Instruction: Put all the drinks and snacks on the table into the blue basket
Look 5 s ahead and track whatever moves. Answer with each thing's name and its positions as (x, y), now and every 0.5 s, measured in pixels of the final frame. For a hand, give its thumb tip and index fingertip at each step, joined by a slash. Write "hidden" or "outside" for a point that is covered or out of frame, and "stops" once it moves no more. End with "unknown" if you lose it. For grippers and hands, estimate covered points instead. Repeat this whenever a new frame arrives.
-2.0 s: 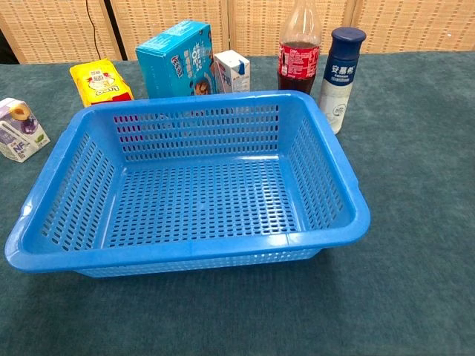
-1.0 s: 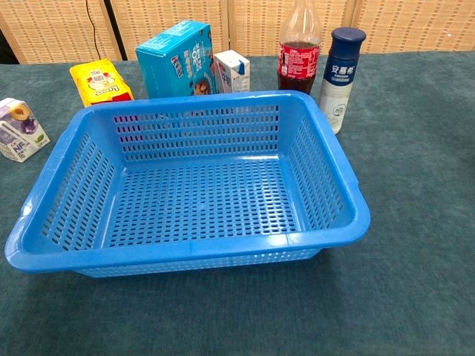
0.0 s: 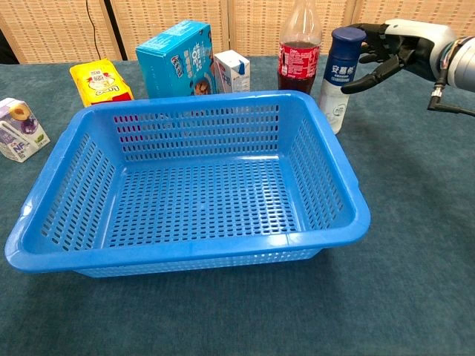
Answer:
blue and white yogurt bottle: (338, 81) (341, 83) (378, 54) (414, 10) (321, 12) (265, 65) (268, 123) stops
right robot hand: (342, 90)/(341, 31) (327, 82)/(327, 59) (366, 39)/(371, 27) outside outside (241, 49)/(242, 23) (263, 103)/(229, 32) outside (393, 1)/(386, 0) (340, 76)/(330, 13) (289, 65)/(288, 8)

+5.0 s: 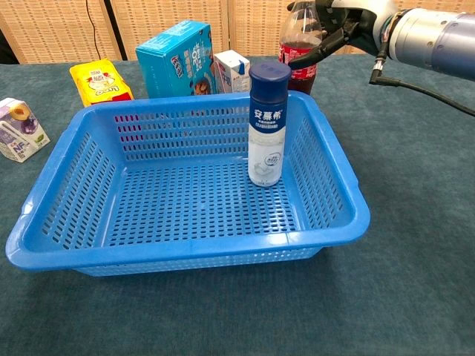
blue plastic basket: (191, 182) (191, 183) (191, 184) (191, 184) (191, 184) (192, 184) (192, 184) (205, 197) (209, 202) stops
blue and white yogurt bottle: (267, 124) (267, 124) (267, 125) (267, 125) (267, 125) (267, 125) (267, 125) (276, 125) stops
cola bottle: (298, 58) (306, 53) (336, 21) (374, 1) (354, 4) (304, 46) (309, 83) (312, 131) (309, 147) (326, 154) (331, 157)
right robot hand: (289, 65)/(288, 8) (279, 42)/(277, 25) (303, 1)/(306, 0) outside outside outside (278, 107)/(231, 59) (306, 123)/(246, 15) (334, 86)/(310, 9) (445, 35)/(439, 2) outside

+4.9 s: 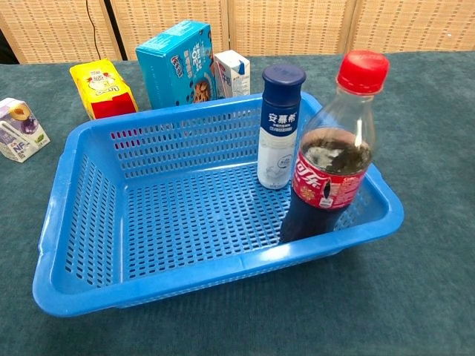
purple and white juice carton: (17, 130) (17, 130) (17, 130) (13, 132) (7, 135) (16, 113) (92, 52) (161, 132) (178, 202) (194, 226) (200, 233)
left robot hand: outside (0, 126)/(7, 69) (12, 133)/(32, 78) (16, 124)/(41, 80) (16, 122)/(23, 113) (25, 95)/(31, 93) (103, 25)/(115, 30) (181, 115)/(191, 115) (202, 194)/(211, 191) (183, 233)/(248, 171) (100, 146)/(169, 56)

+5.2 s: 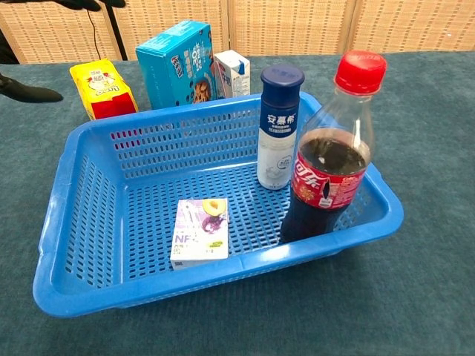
yellow and red snack bag: (108, 100) (108, 100) (108, 100) (107, 100) (101, 101) (88, 57) (130, 52) (203, 147) (216, 170) (220, 174) (220, 174)
left robot hand: (62, 97)/(123, 4) (21, 85)/(75, 12) (45, 103)/(103, 46) (84, 114)/(134, 67) (98, 108)/(125, 77) (73, 65)/(104, 21) (100, 67)/(154, 15) (163, 152)/(234, 120) (179, 162)/(255, 99) (130, 95)/(208, 28) (142, 60)/(192, 0)

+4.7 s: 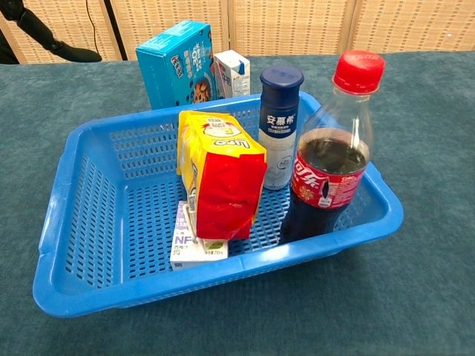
yellow and red snack bag: (220, 174) (220, 174) (220, 174) (220, 174) (220, 174) (220, 174) (220, 174) (220, 174) (220, 174) (222, 175) (232, 177)
blue cookie box: (179, 76) (179, 76) (178, 76) (177, 76) (172, 70) (167, 55) (161, 25) (130, 26) (106, 42) (109, 72) (145, 111)
left robot hand: (100, 58)/(174, 0) (169, 61)/(204, 0) (193, 61)/(206, 0) (189, 64)/(195, 7) (186, 48)/(193, 13) (183, 18)/(196, 11) (178, 0)/(197, 0) outside outside (116, 22)/(146, 0) (154, 51)/(188, 0)

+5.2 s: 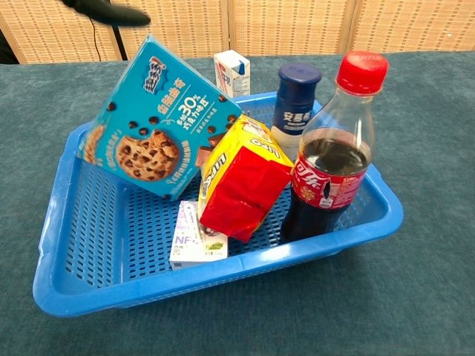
white and blue milk carton: (232, 80) (232, 80) (232, 80) (232, 80) (232, 80) (232, 80) (236, 77) (228, 20) hidden (197, 11) (138, 135)
left robot hand: (149, 19)/(193, 0) outside (137, 0)/(193, 0) (182, 43)/(231, 0) (203, 75)/(247, 16) (223, 73)/(251, 47) (235, 66)/(248, 52) outside outside outside (83, 96)/(159, 80)

